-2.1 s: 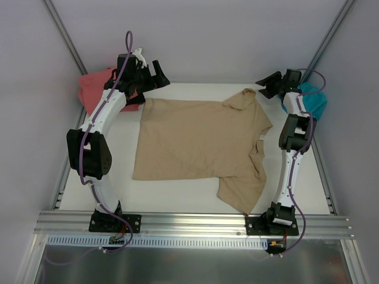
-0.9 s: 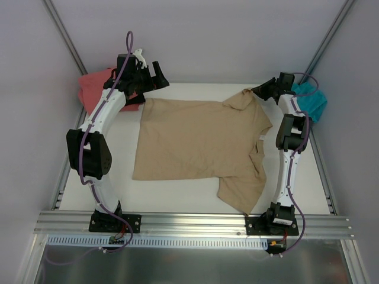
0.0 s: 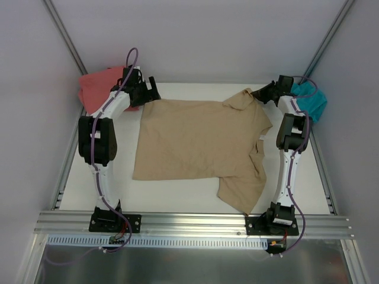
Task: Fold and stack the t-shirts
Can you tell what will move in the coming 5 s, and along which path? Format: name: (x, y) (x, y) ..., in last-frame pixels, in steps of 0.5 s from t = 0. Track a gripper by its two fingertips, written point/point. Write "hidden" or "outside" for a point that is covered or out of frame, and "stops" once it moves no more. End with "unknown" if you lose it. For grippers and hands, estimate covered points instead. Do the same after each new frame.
robot's left gripper: (144, 104)/(160, 98) (145, 109)/(161, 103) (144, 105)/(160, 100) (141, 106)/(157, 101) (142, 104)/(158, 100) (146, 103)/(161, 98) (154, 102)/(161, 99) (152, 102)/(153, 102) stops
robot's right gripper: (252, 94)/(252, 94) (252, 92)/(252, 92) (253, 92)/(253, 92) (254, 93)/(254, 93) (255, 91)/(255, 91) (256, 91)/(256, 91) (256, 91)/(256, 91) (255, 90)/(255, 90) (255, 90)/(255, 90) (260, 89)/(260, 89) (257, 83)/(263, 96)

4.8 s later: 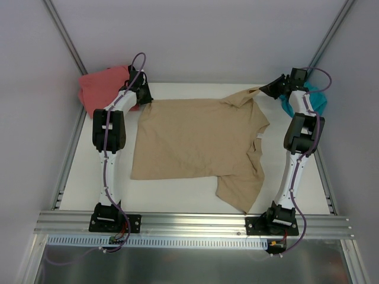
tan t-shirt: (204, 141) (204, 142) (204, 142) (204, 142) (215, 140) (218, 139) stops
robot's left gripper: (150, 101)/(151, 101) (150, 101)/(151, 101) (139, 94)/(155, 89) (131, 73)/(150, 68) (126, 67)/(146, 63) (135, 75)/(153, 71) (152, 102)/(166, 96) (152, 93)/(166, 88) (150, 96)/(165, 93) (158, 93)/(173, 92) (160, 99)/(174, 97)
robot's right gripper: (261, 89)/(261, 89) (256, 87)/(263, 101) (243, 93)/(252, 106) (238, 111)/(248, 124) (250, 111)/(262, 123) (254, 107)/(265, 119) (261, 81)/(272, 94) (262, 81)/(271, 95) (266, 79)/(274, 93) (265, 82)/(272, 96) (249, 104)/(258, 117)

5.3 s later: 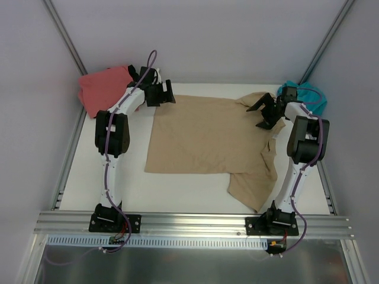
tan t-shirt: (219, 139) (219, 139) (218, 142) (218, 147) (219, 153) (219, 152) (218, 151) stops
robot's left gripper: (161, 105)/(175, 102) (167, 115)/(182, 111) (164, 120)/(178, 117) (161, 128)/(175, 125) (160, 135)/(175, 133) (161, 129)/(177, 127) (162, 128)/(177, 125) (163, 124)/(179, 121) (160, 123)/(176, 120) (147, 94)/(163, 89) (149, 104)/(163, 100)
robot's right gripper: (247, 111)/(256, 125) (247, 112)/(257, 125) (247, 113)/(257, 126) (247, 120)/(257, 134) (247, 126)/(257, 139) (248, 118)/(258, 131) (248, 115)/(258, 129) (248, 112)/(257, 125) (248, 108)/(257, 121) (249, 101)/(258, 115) (251, 96)/(260, 111)

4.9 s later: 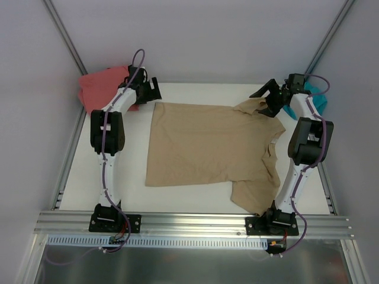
robot's left gripper: (147, 102)/(161, 98) (149, 102)/(163, 98) (151, 104)/(165, 100) (155, 107)/(168, 104) (152, 107)/(166, 103) (152, 107)/(166, 103) (152, 105)/(166, 101) (151, 105)/(165, 101) stops

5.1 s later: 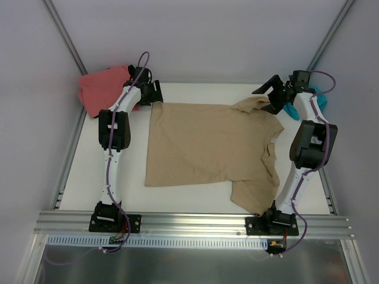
robot's left gripper: (151, 105)/(163, 102) (156, 106)/(159, 105) (158, 106)/(158, 106) (158, 109)/(159, 109) (161, 110)/(161, 110) (160, 109)/(161, 109) (160, 109)/(161, 109) (158, 103)/(158, 103) (156, 104)/(157, 104) (156, 103)/(156, 103) (158, 108)/(159, 108)
robot's right gripper: (253, 93)/(262, 108) (253, 93)/(262, 108) (254, 94)/(263, 108) (265, 96)/(273, 110) (271, 93)/(276, 106) (269, 102)/(269, 102) (269, 99)/(269, 99) (273, 86)/(273, 86) (272, 97)/(272, 97) (273, 104)/(273, 104) (270, 121)/(270, 121)

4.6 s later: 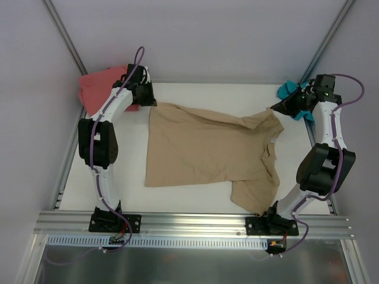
robot's left gripper: (156, 104)/(156, 104) (159, 109)/(159, 109) (158, 113)/(158, 113) (156, 131)/(160, 130) (148, 131)/(166, 129) (163, 129)/(165, 128) (156, 135)/(159, 134) (154, 136)/(157, 136) (154, 138)/(157, 137) (156, 137)/(156, 137) (155, 111)/(156, 111)
robot's right gripper: (272, 108)/(272, 108) (269, 121)/(270, 123) (270, 103)/(281, 119) (269, 97)/(279, 114) (267, 96)/(277, 112) stops

